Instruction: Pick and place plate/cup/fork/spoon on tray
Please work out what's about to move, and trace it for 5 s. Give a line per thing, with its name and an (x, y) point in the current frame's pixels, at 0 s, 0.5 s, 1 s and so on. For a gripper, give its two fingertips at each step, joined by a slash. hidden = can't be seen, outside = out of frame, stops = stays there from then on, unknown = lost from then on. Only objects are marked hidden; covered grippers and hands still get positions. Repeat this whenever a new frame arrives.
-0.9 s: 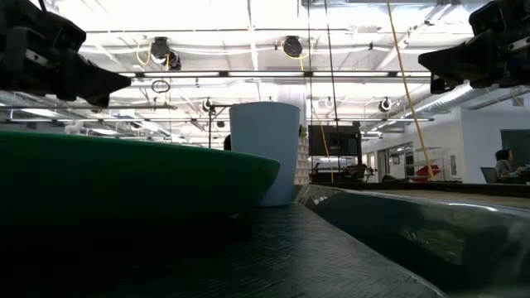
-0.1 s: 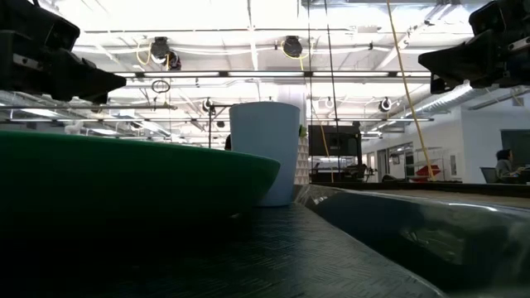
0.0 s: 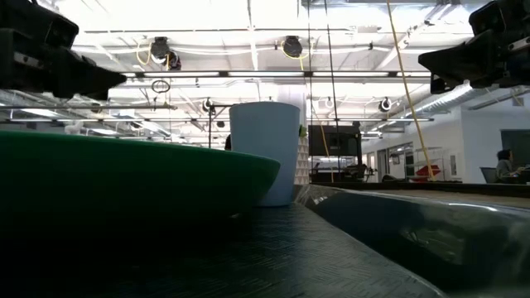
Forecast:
robot's left gripper: (124, 79)/(123, 79) (124, 56)/(123, 56) (119, 56)/(119, 56) (119, 64)/(119, 64) stops

